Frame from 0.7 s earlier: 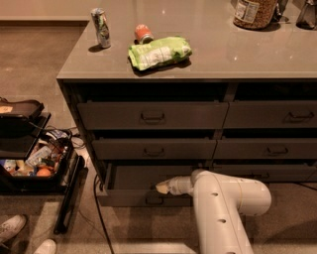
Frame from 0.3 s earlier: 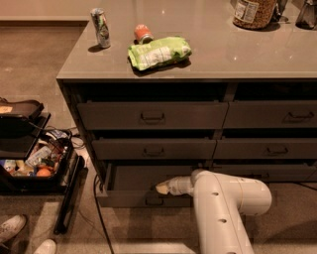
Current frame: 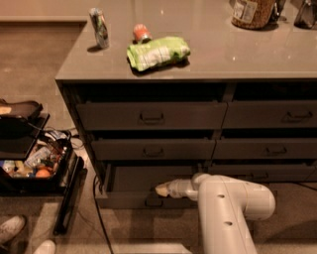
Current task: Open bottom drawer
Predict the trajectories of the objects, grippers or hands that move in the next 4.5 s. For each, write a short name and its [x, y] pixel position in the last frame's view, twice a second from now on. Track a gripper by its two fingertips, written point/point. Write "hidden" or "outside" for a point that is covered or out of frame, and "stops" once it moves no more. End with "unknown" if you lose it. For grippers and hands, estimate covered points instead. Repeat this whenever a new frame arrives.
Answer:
dark gray drawer with handle: [151, 185] [150, 186] [150, 188] [151, 190] [151, 192] stops
white robot gripper with tan fingers: [156, 190]/[157, 188] [155, 192]/[156, 189] [154, 194]/[156, 191] [154, 196]/[155, 194] [154, 197]/[155, 194] [152, 199]/[157, 193] [146, 202]/[160, 189] [142, 205]/[161, 187] [141, 210]/[160, 186] [139, 212]/[160, 187]

